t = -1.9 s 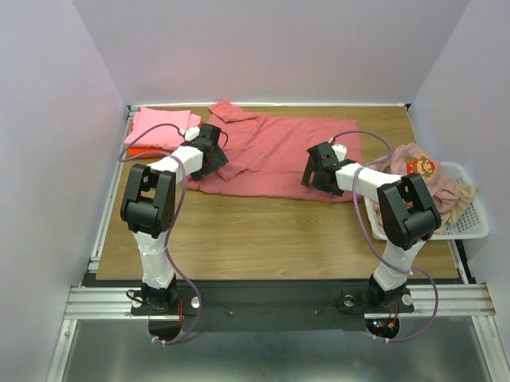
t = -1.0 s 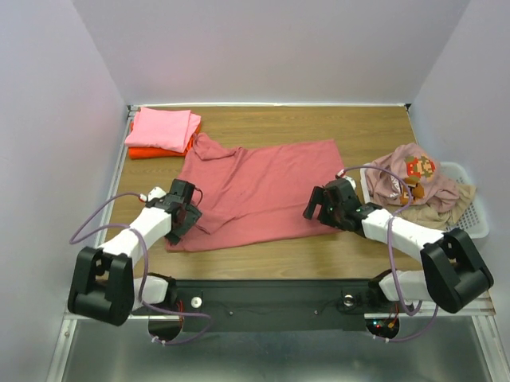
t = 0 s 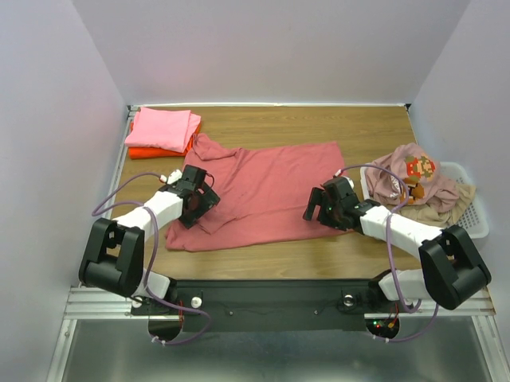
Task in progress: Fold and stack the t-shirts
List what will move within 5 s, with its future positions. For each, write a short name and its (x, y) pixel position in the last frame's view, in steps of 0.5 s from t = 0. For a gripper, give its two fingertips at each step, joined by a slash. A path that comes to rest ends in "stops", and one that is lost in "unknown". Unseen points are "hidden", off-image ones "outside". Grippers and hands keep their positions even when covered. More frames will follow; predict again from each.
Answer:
dusty red t-shirt: (260, 195) (260, 195) (260, 195) (260, 195) (260, 195) (261, 198) (266, 212) stops
robot's left gripper: (196, 221)/(215, 204) (199, 210)/(217, 194) (207, 192)/(226, 177) (204, 178)/(224, 163) (199, 221)/(220, 206) (199, 228)/(219, 212) (197, 243)/(217, 225) (195, 189)/(216, 171) (192, 169)/(211, 153) (197, 168)/(214, 155) (200, 163)/(213, 152)
robot's right gripper: (305, 216)/(329, 223) (305, 215)/(329, 222) (306, 214)/(330, 221) (307, 214)/(330, 221) (308, 215)/(332, 221) (309, 221)/(332, 229) (314, 241)/(336, 252) (309, 201)/(333, 209) (308, 183)/(335, 190) stops

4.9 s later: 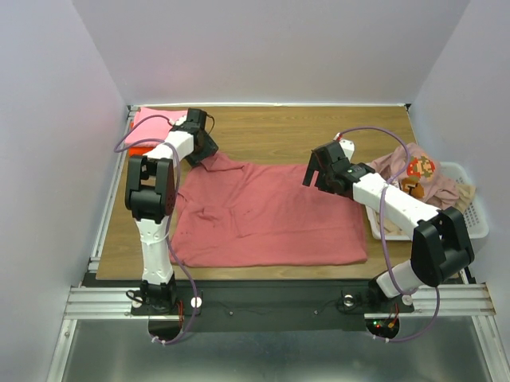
robot's left gripper: (199, 164)/(213, 153) (202, 162)/(214, 153) (206, 159)/(210, 156) (207, 156)/(207, 156) (205, 154)/(205, 154) (203, 154)/(203, 154) (207, 152)/(207, 152) stops
robot's right gripper: (310, 181)/(336, 188) (311, 180)/(336, 187) (311, 180)/(336, 187) (311, 181)/(337, 188) (317, 173)/(342, 181) (322, 160)/(346, 168) (322, 163)/(346, 170) (322, 163)/(346, 170) (323, 162)/(347, 170) (324, 162)/(348, 170) (328, 157)/(350, 166)

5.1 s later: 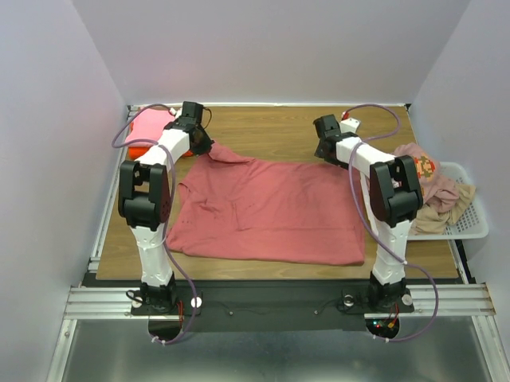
robot's left gripper: (209, 150)/(209, 150) (207, 153)/(207, 153) (206, 153)/(206, 153) (204, 155)/(204, 155) (203, 155)/(203, 155) (203, 155)/(203, 155) (203, 155)/(203, 155) (203, 155)/(203, 155) (203, 158)/(203, 158) (200, 160)/(200, 160) (193, 187)/(193, 187)
robot's right gripper: (328, 156)/(349, 164) (332, 156)/(349, 165) (338, 161)/(342, 163) (344, 167)/(344, 167) (341, 161)/(350, 166) (338, 163)/(349, 169) (339, 154)/(351, 162) (340, 160)/(350, 166) (348, 168)/(348, 168) (352, 168)/(352, 168) (351, 183)/(351, 183)

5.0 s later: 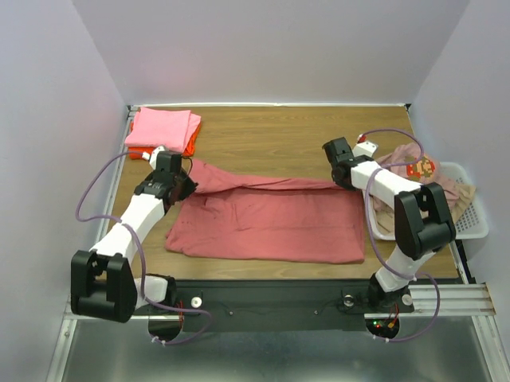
robot's left gripper: (193, 187)/(193, 187) (186, 197)/(186, 197) (190, 217)/(190, 217) (182, 228)/(192, 216) (183, 225)/(195, 212) (203, 206)/(216, 196) (212, 209)/(226, 200) (195, 213)/(209, 203) (207, 206)/(223, 197) (216, 219)/(233, 211) (223, 233)/(240, 227)
robot's right gripper: (351, 183)/(351, 183) (354, 186)/(354, 186) (354, 196)/(354, 196) (349, 206)/(354, 209) (335, 202)/(354, 211) (317, 198)/(338, 205) stops

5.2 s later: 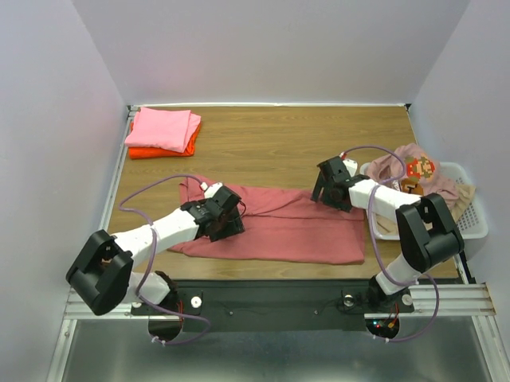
dusty red t-shirt: (267, 222) (267, 222) (270, 208) (270, 201) (267, 198) (264, 195) (264, 194) (264, 194) (264, 194) (264, 194) (264, 184)
robot's left gripper: (225, 236)/(242, 230) (212, 206)/(230, 196) (222, 187)/(239, 179) (265, 137)/(281, 129) (270, 135)/(286, 123) (267, 128)/(288, 118) (226, 217)/(249, 209) (214, 264)/(233, 253) (226, 263)/(227, 262) (227, 262)/(227, 262) (237, 234)/(238, 234)
robot's right gripper: (318, 199)/(340, 207) (319, 195)/(341, 202) (311, 209)/(333, 215) (261, 246)/(281, 245) (259, 259)/(279, 255) (267, 242)/(289, 239) (283, 251)/(306, 250) (287, 263)/(311, 265) (291, 265)/(309, 268) (297, 271)/(298, 271) (292, 240)/(292, 240)

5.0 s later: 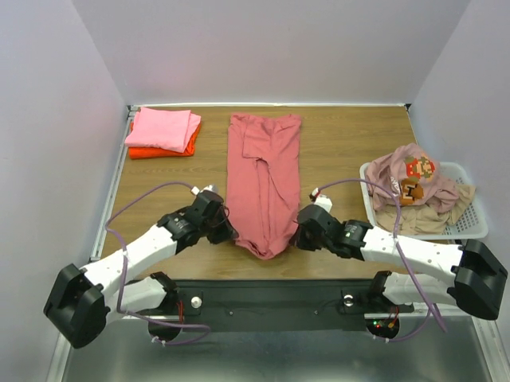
dusty red t-shirt: (264, 184) (264, 170) (265, 165) (265, 162) (265, 161) (265, 161) (264, 160) (263, 158) stops
robot's left gripper: (237, 234)/(238, 234) (230, 194)/(231, 194) (234, 174)/(235, 174) (234, 166)/(235, 165) (232, 165)/(235, 164) (219, 172)/(239, 160) (210, 209)/(231, 197) (209, 208)/(230, 196) (210, 209)/(230, 197) (221, 202)/(232, 195) (227, 200)/(231, 198)
robot's right gripper: (292, 240)/(292, 240) (297, 192)/(297, 192) (299, 173)/(299, 173) (300, 166)/(300, 166) (296, 164)/(298, 165) (280, 161)/(302, 164) (258, 174)/(280, 174) (251, 158)/(272, 156) (264, 151)/(287, 151) (296, 184)/(320, 189) (293, 192)/(312, 198)

